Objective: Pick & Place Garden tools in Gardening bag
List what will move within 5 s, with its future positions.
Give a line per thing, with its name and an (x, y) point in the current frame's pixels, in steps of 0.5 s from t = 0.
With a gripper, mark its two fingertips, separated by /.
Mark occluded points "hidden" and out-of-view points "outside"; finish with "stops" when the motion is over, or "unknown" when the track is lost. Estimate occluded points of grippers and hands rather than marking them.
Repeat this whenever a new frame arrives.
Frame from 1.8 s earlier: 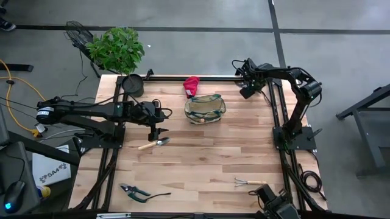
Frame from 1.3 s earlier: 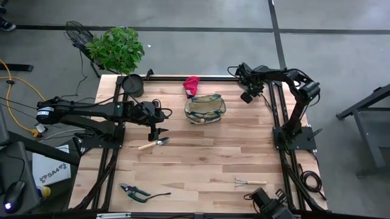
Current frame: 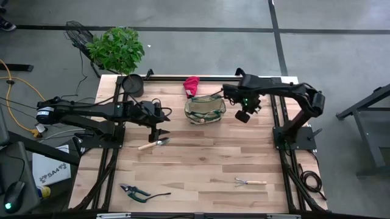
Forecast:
green-handled pruning shears: (254, 108) (238, 105) (222, 103) (209, 108) (200, 122) (190, 127) (186, 132) (182, 135) (182, 137) (185, 137) (192, 129)
robot's left gripper: (170, 121)/(170, 132) (175, 120)/(174, 131) (179, 122)/(177, 134) (190, 117)/(187, 130) (188, 112)/(183, 127) (187, 116)/(181, 131) (183, 127)/(175, 141) (182, 129)/(178, 137) (182, 138)/(181, 139) (185, 136)/(184, 138) (192, 123)/(191, 125)
robot's right gripper: (253, 110)/(254, 109) (251, 111)/(252, 110) (225, 111)/(226, 110) (209, 119)/(209, 118) (201, 131)/(201, 130) (195, 142)/(195, 140) (187, 143)/(187, 142) (187, 143)/(187, 142) (188, 145)/(188, 144) (188, 145)/(187, 140) (203, 139)/(203, 134)

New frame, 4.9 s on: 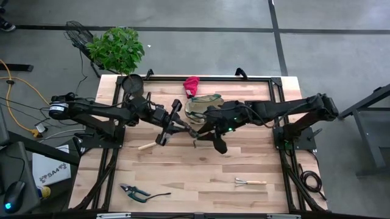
green-handled pruning shears: (191, 130) (193, 126) (194, 122) stops
robot's left gripper: (190, 127)/(190, 128) (195, 116)/(194, 118) (194, 116)/(194, 117) (195, 116)/(195, 116) (195, 115)/(195, 115) (195, 114)/(195, 115) (195, 115)/(195, 115) (195, 117)/(194, 118) stops
robot's right gripper: (198, 139)/(198, 134) (211, 139)/(211, 134) (205, 133)/(204, 129) (204, 126)/(202, 124) (204, 126)/(202, 125) (201, 127)/(198, 125) (203, 129)/(196, 127) (201, 129)/(195, 129) (198, 130)/(196, 130) stops

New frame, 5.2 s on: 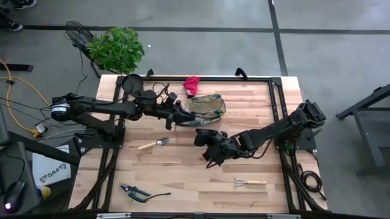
green-handled pruning shears: (193, 122) (193, 131) (194, 132) (194, 132) (194, 132) (194, 131) (195, 130) (195, 129) (200, 127) (206, 124) (212, 122)
beige and green gardening bag: (205, 109) (205, 109) (205, 109) (205, 109) (206, 108) (206, 107) (206, 106) (207, 105) (207, 109) (208, 114) (209, 119)
robot's left gripper: (195, 117)/(194, 118) (193, 122)/(193, 122) (183, 131)/(183, 131) (176, 134)/(176, 134) stops
robot's right gripper: (197, 130)/(197, 130) (197, 130)/(197, 130) (201, 136)/(201, 136) (198, 140)/(198, 139) (190, 133)/(196, 128) (190, 130)/(195, 126) (190, 131)/(195, 127) (191, 132)/(195, 129) (191, 133)/(192, 133) (189, 136)/(190, 135) (201, 121)/(202, 120)

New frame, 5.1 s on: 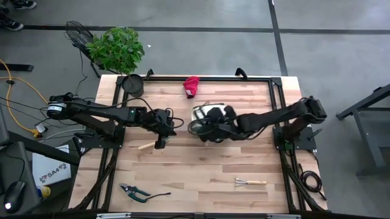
green-handled pruning shears: (213, 122) (223, 121) (231, 121) (234, 121) (237, 121) (239, 122) stops
beige and green gardening bag: (210, 120) (210, 120) (210, 120) (210, 120) (211, 120) (211, 120) (211, 120) (211, 119) (210, 119) (204, 126) (190, 139)
robot's left gripper: (176, 135)/(176, 135) (176, 135)/(176, 135) (179, 134)/(179, 134) (187, 130)/(187, 134) (194, 126)/(193, 136) (196, 125)/(196, 134) (200, 123)/(200, 131) (198, 118)/(198, 124) (196, 122)/(196, 123) (197, 126)/(197, 127) (193, 126)/(193, 126)
robot's right gripper: (205, 117)/(206, 116) (224, 116)/(225, 115) (236, 116)/(237, 116) (245, 117)/(246, 117) (244, 117)/(246, 116) (244, 117)/(245, 117) (243, 117)/(244, 117) (243, 118)/(244, 118) (243, 118)/(244, 118) (243, 119)/(245, 119) (245, 121)/(246, 120)

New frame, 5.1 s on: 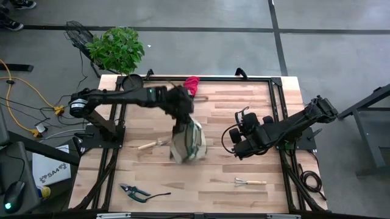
green-handled pruning shears: (240, 125) (240, 125) (240, 125) (239, 125) (239, 125) (239, 125) (239, 125) (237, 127) (231, 130) (228, 127) (224, 122)
beige and green gardening bag: (188, 142) (194, 134) (200, 127) (204, 120) stops
robot's left gripper: (193, 122)/(193, 122) (193, 111)/(193, 111) (196, 110)/(196, 110) (197, 106)/(197, 106) (197, 106)/(197, 107) (196, 104)/(198, 109) (194, 102)/(197, 108) (191, 99)/(194, 106) (190, 97)/(192, 104) (188, 97)/(190, 104) (184, 101)/(186, 108)
robot's right gripper: (245, 121)/(247, 121) (245, 120)/(246, 120) (245, 121)/(246, 120) (244, 121)/(246, 120) (244, 121)/(246, 120) (244, 121)/(245, 121) (244, 122)/(245, 121) (244, 121)/(244, 121) (244, 122)/(245, 122) (246, 116)/(246, 116) (240, 112)/(240, 111)

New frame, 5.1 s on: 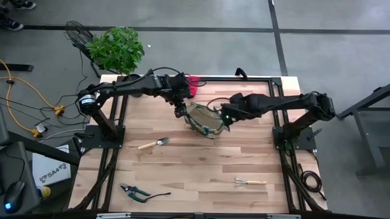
beige and green gardening bag: (205, 120) (202, 118) (199, 116) (196, 114) (194, 114) stops
robot's left gripper: (183, 102)/(185, 109) (180, 102)/(182, 108) (174, 100)/(177, 106) (172, 99)/(175, 106) (168, 96)/(172, 103) (166, 99)/(170, 106) (168, 99)/(172, 106) (169, 97)/(173, 104) (169, 95)/(173, 102) (172, 97)/(176, 103) (166, 96)/(171, 102)
robot's right gripper: (237, 112)/(237, 112) (227, 117)/(227, 117) (225, 114)/(225, 114) (223, 112)/(226, 110) (221, 111)/(227, 108) (218, 110)/(224, 107) (216, 111)/(222, 108) (216, 109)/(221, 106) (220, 108)/(226, 105) stops

